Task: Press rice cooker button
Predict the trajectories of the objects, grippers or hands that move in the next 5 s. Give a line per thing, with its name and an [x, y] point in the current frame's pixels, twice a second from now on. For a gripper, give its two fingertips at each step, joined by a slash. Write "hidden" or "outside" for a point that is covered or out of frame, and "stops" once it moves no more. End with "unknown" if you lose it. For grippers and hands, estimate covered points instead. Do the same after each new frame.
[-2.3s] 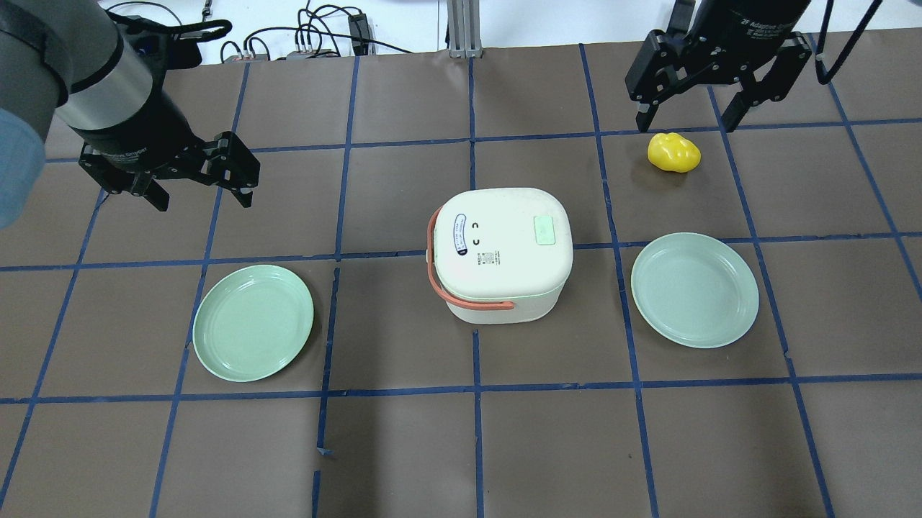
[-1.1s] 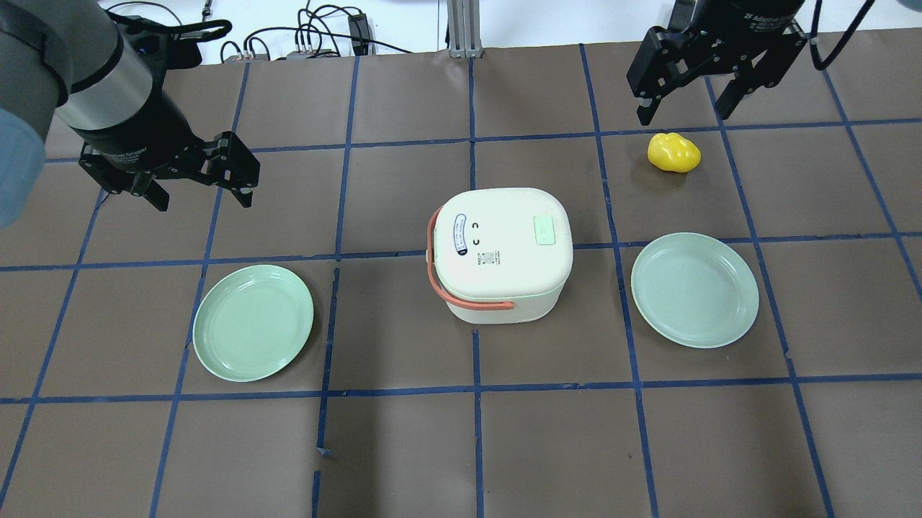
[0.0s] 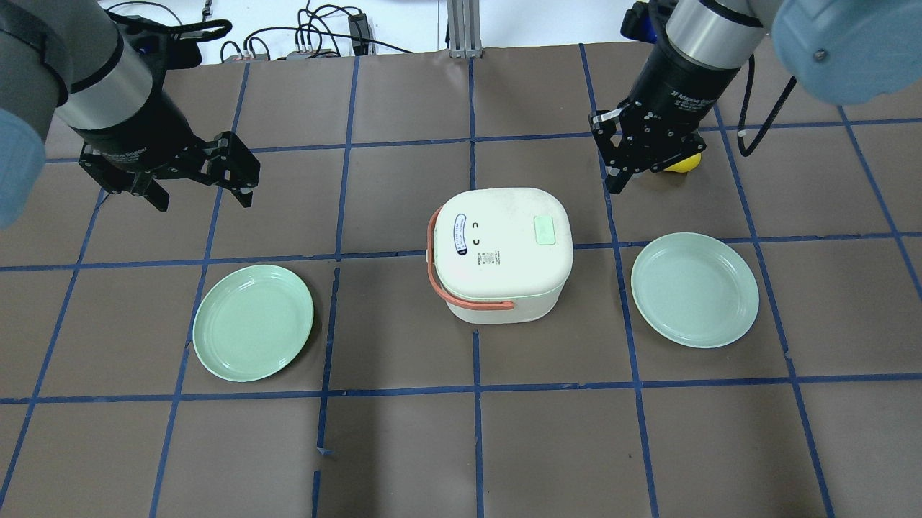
robot's right gripper: [611, 189]/[611, 189] [575, 216]/[576, 216] [559, 238]/[559, 238] [547, 242]/[548, 242] [546, 236]/[547, 236] [544, 232]/[545, 232] [543, 239]/[543, 239] [542, 240]/[542, 240] [542, 239]/[542, 239] [550, 236]/[551, 237] [575, 213]/[607, 217]

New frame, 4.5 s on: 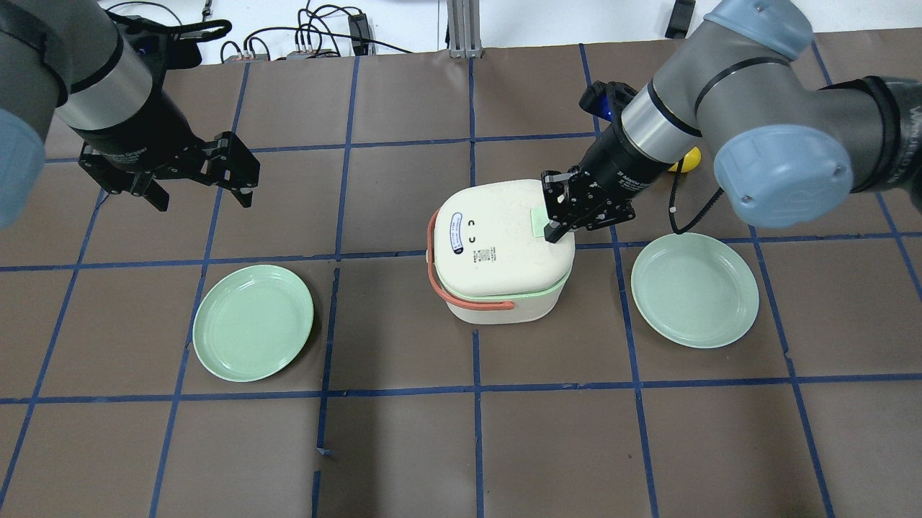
white rice cooker lid: [504, 239] [502, 232] [441, 210] stops
robot's right gripper: [550, 236]/[550, 237] [574, 214]/[604, 218] [616, 158]/[691, 163] [628, 145]/[705, 150] [630, 171]/[707, 176] [631, 148]/[709, 153] [625, 134]/[702, 141] [625, 132]/[699, 139] [647, 130]/[728, 133] [647, 143]/[728, 142] [647, 167]/[726, 163]

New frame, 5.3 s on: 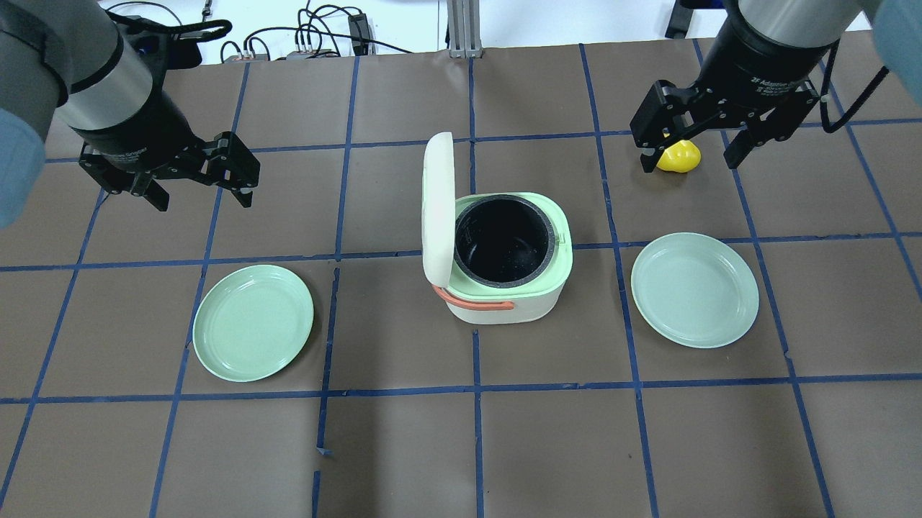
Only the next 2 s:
robot's right gripper: [647, 166]/[726, 163] [650, 160]/[727, 157] [652, 152]/[734, 153] [656, 153]/[737, 149] [661, 152]/[742, 145]

